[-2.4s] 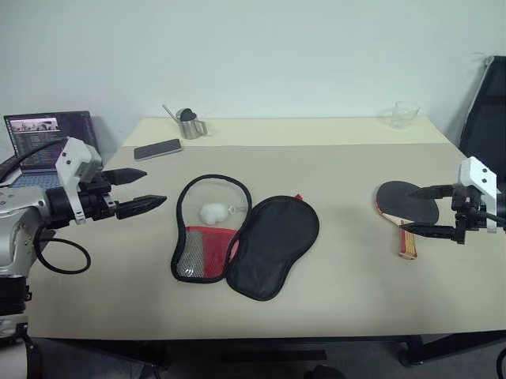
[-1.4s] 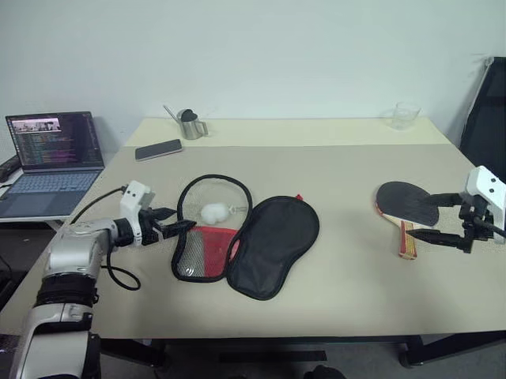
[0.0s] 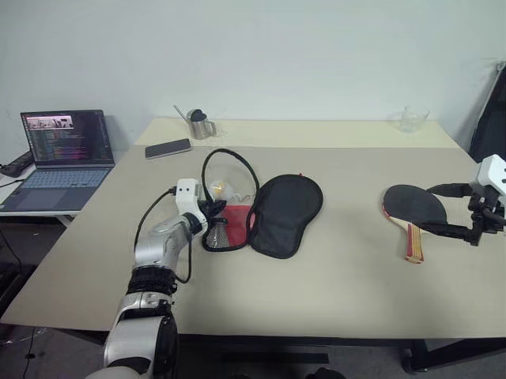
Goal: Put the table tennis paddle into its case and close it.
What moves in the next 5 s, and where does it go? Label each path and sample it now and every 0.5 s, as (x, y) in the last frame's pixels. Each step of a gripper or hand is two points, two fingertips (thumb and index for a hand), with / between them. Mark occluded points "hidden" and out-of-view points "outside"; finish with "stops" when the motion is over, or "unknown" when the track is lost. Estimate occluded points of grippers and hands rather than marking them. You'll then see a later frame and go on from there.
black and red paddle case: (260, 207) (283, 194) (285, 197) (282, 199) (280, 200) (278, 200) (274, 201) (269, 201) (265, 202) (262, 201) (259, 201)
table tennis paddle: (415, 215) (415, 215) (415, 215) (415, 215) (413, 214) (411, 214) (401, 208) (372, 185) (342, 162) (305, 157) (291, 180)
white plush zipper charm: (222, 190) (243, 182) (248, 181) (248, 181) (247, 181) (245, 181) (242, 182) (237, 182) (232, 183) (230, 182) (227, 181)
left gripper: (225, 202)/(227, 205) (253, 190)/(255, 192) (255, 194)/(262, 195) (229, 188)/(249, 195) (228, 185)/(248, 199) (235, 182)/(251, 203) (236, 182)/(251, 206) (225, 182)/(241, 205) (213, 182)/(231, 204) (207, 185)/(225, 207) (206, 190)/(225, 212)
right gripper: (426, 190)/(414, 223) (425, 192)/(411, 225) (421, 193)/(409, 224) (419, 196)/(405, 227) (417, 207)/(402, 229) (416, 221)/(398, 231) (405, 224)/(388, 225) (376, 202)/(362, 202) (347, 180)/(336, 180) (313, 179)/(304, 180) (300, 201)/(292, 202)

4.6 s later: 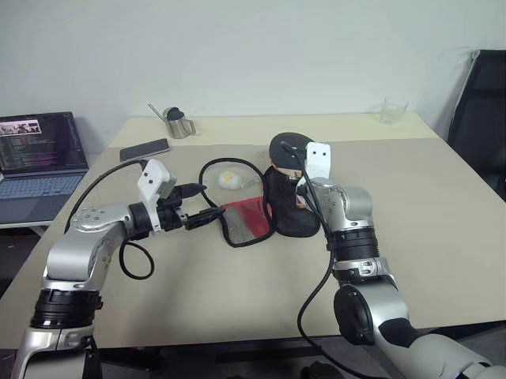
table tennis paddle: (295, 162) (290, 184) (289, 185) (293, 186) (292, 189) (290, 193) (290, 193) (296, 192) stops
left gripper: (207, 187)/(225, 209) (206, 190)/(225, 212) (203, 191)/(224, 212) (203, 189)/(224, 212) (204, 188)/(224, 211) (204, 187)/(225, 210) (204, 187)/(225, 210) (190, 180)/(213, 198) (192, 191)/(214, 204) (193, 202)/(210, 208) (209, 205)/(219, 208)
right gripper: (305, 186)/(296, 186) (299, 205)/(291, 205) (297, 206)/(289, 207) (302, 206)/(294, 207) (301, 208)/(291, 209) (301, 210)/(286, 211) (306, 208)/(280, 208) (311, 173)/(291, 170) (324, 181)/(305, 190) (327, 191)/(308, 210) (321, 193)/(302, 213)

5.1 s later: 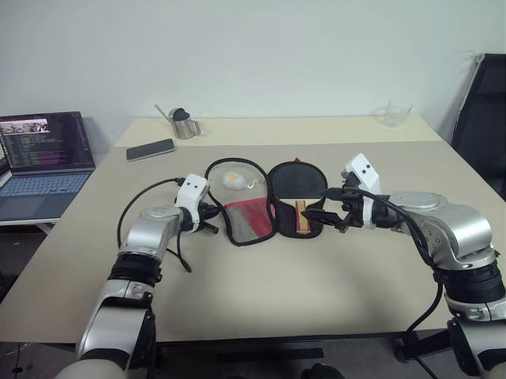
black and red paddle case: (267, 200) (304, 195) (302, 198) (299, 198) (294, 198) (286, 199) (285, 199) (283, 199) (288, 206) (297, 228) (298, 251)
table tennis paddle: (299, 192) (307, 193) (303, 192) (301, 192) (296, 193) (288, 193) (286, 193) (285, 193) (290, 201) (299, 222) (300, 243)
white plush zipper charm: (234, 181) hidden (239, 181) (237, 181) (232, 183) (224, 185) (223, 185) (223, 186) (228, 185) (239, 188) (247, 198)
left gripper: (212, 206)/(221, 208) (296, 152)/(301, 153) (266, 176)/(277, 184) (230, 177)/(249, 194) (220, 197)/(239, 217) (221, 197)/(240, 217) (222, 196)/(241, 216) (222, 195)/(242, 215) (225, 194)/(244, 215) (229, 194)/(247, 215) (232, 194)/(249, 216)
right gripper: (319, 193)/(301, 213) (339, 180)/(320, 200) (351, 187)/(336, 199) (330, 208)/(330, 213) (318, 212)/(329, 226) (298, 214)/(309, 228) (295, 218)/(302, 229) (291, 221)/(295, 229) (299, 233)/(301, 238) (314, 262)/(315, 267) (319, 290)/(320, 295)

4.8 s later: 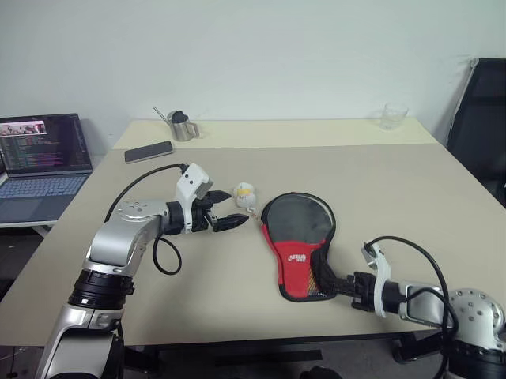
black and red paddle case: (300, 244) (297, 259) (296, 261) (294, 267) (295, 268) stops
table tennis paddle: (301, 237) (298, 250) (297, 252) (295, 258) (296, 259) stops
white plush zipper charm: (245, 195) (248, 201) (249, 202) (250, 205) (252, 205) (254, 205) (256, 205) (258, 204) (263, 198) hidden (291, 183)
white oval device with black dots: hidden hidden hidden hidden hidden hidden hidden hidden hidden (28, 157) (61, 161)
left gripper: (232, 195)/(249, 216) (232, 193)/(250, 216) (232, 194)/(250, 216) (232, 195)/(249, 216) (232, 192)/(249, 214) (232, 180)/(252, 196) (241, 186)/(258, 198) (253, 197)/(264, 206) (261, 197)/(267, 203) (271, 189)/(275, 195) (285, 187)/(289, 192)
right gripper: (321, 283)/(322, 287) (317, 298)/(318, 303) (316, 300)/(317, 305) (314, 309)/(315, 313) (329, 303)/(332, 306) (316, 213)/(300, 234) (303, 206)/(283, 228) (293, 224)/(273, 243) (287, 231)/(266, 249) (281, 236)/(259, 258) (278, 242)/(256, 266)
human hand: outside outside outside outside outside outside outside outside outside (27, 170)/(28, 136) (58, 180)/(66, 140)

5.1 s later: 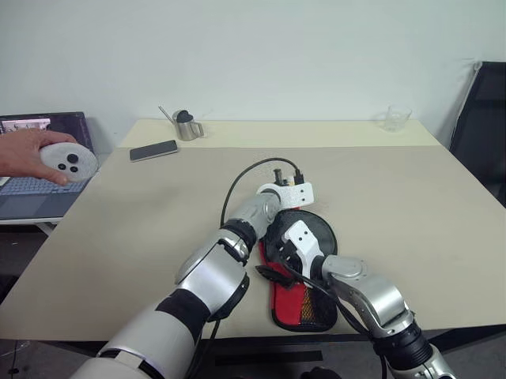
white plush zipper charm: (291, 183) (306, 187) (319, 192) (317, 197) (314, 203) (307, 203) (306, 203) (304, 205) (305, 204) (310, 202) (320, 199)
white oval device with black dots: (69, 162) (90, 181) (103, 202) hidden hidden hidden hidden hidden hidden hidden hidden
left gripper: (289, 187)/(292, 192) (303, 190)/(306, 195) (315, 194)/(319, 199) (311, 194)/(318, 205) (306, 194)/(317, 211) (286, 191)/(300, 195) (301, 228)/(319, 249) (296, 227)/(313, 242) stops
right gripper: (277, 243)/(255, 268) (277, 246)/(255, 270) (278, 249)/(258, 271) (298, 245)/(282, 273) (320, 242)/(308, 276) (359, 202)/(343, 226) (349, 162)/(324, 170) (323, 188)/(302, 189) (319, 195)/(302, 195) (318, 197)/(308, 194) (323, 197)/(319, 192)
human hand: (66, 182)/(76, 141) (84, 205)/(108, 165) (96, 227)/(132, 192) outside outside outside outside outside outside outside outside

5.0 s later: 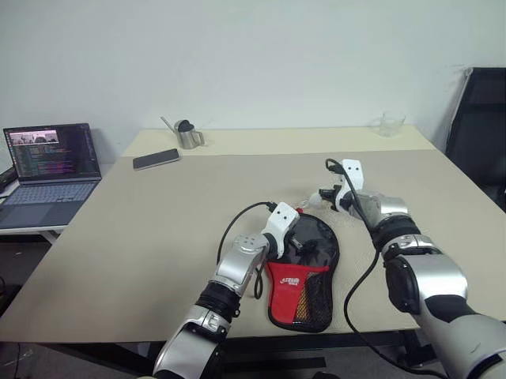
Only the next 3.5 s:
black and red paddle case: (300, 270) (308, 271) (312, 272) (315, 273) (318, 275) (322, 276) (319, 275) (315, 274)
table tennis paddle: (301, 261) (308, 262) (313, 263) (316, 265) (319, 266) (323, 268) (320, 267) (316, 265)
white plush zipper charm: (320, 199) (362, 213) (381, 246) (384, 290) (380, 330) (376, 371) (361, 370) (345, 370)
left gripper: (299, 229)/(316, 243) (306, 230)/(324, 245) (312, 230)/(329, 245) (316, 230)/(333, 246) (320, 231)/(337, 247) (324, 232)/(341, 248) (321, 231)/(338, 247) (317, 231)/(335, 246)
right gripper: (323, 197)/(319, 192) (365, 210)/(360, 206) (381, 240)/(376, 243) (385, 283)/(380, 287) (385, 323)/(381, 328) (384, 363)/(381, 368) (378, 322)/(378, 343) (374, 273)/(376, 313)

